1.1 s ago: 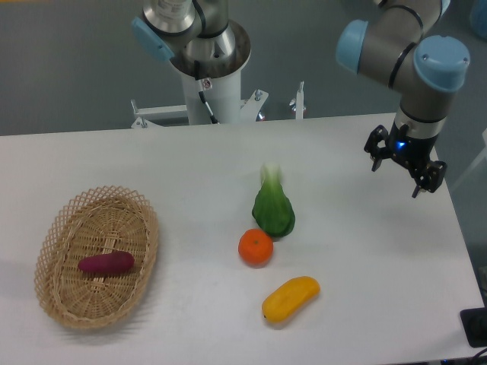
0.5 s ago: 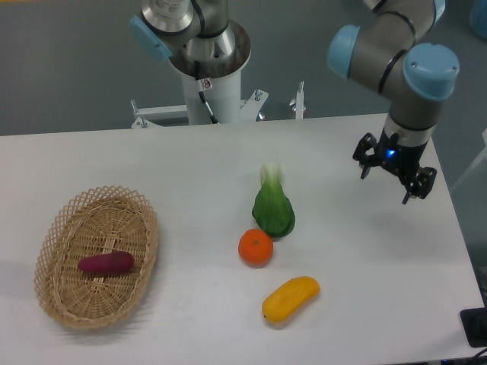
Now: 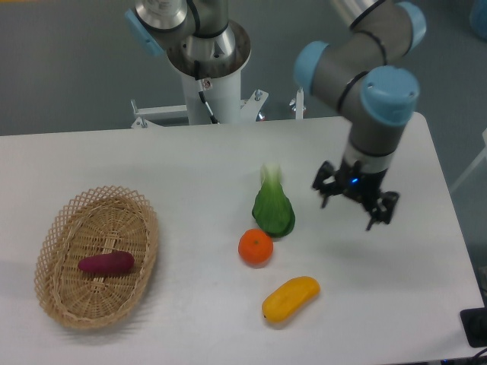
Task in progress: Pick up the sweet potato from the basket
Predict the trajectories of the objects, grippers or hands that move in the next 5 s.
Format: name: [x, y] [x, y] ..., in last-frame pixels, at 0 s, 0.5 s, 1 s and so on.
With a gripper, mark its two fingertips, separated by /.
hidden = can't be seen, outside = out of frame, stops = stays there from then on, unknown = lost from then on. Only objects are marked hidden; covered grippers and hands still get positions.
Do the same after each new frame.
purple sweet potato: [106, 263] [106, 263] [106, 263] [106, 263] [106, 263] [105, 262] [113, 260] [188, 256] [287, 238] [345, 221] [353, 219]
gripper: [367, 226]/[326, 206] [286, 257]/[244, 238] [185, 276]/[147, 252] [117, 269]/[89, 240] [115, 271]/[91, 242] [117, 273]/[105, 259] [104, 260]/[103, 259] [192, 253]/[190, 252] [299, 236]/[297, 235] [354, 218]/[351, 216] [357, 220]/[353, 218]

